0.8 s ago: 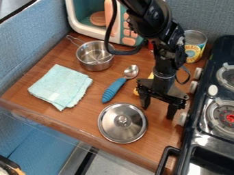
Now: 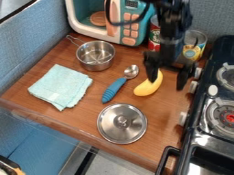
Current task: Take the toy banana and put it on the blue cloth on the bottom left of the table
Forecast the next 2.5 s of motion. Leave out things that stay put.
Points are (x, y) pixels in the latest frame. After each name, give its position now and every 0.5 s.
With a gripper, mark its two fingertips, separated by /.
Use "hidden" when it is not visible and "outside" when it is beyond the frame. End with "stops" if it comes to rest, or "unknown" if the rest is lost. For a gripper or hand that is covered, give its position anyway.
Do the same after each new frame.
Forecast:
yellow toy banana: (150, 84) (150, 84) (153, 85) (146, 79) (103, 63) (63, 65)
black robot gripper: (152, 82)/(179, 90) (148, 77)/(172, 87) (149, 83)/(168, 91) (143, 78)/(158, 85) (101, 61)/(117, 67) (62, 63)/(78, 68)

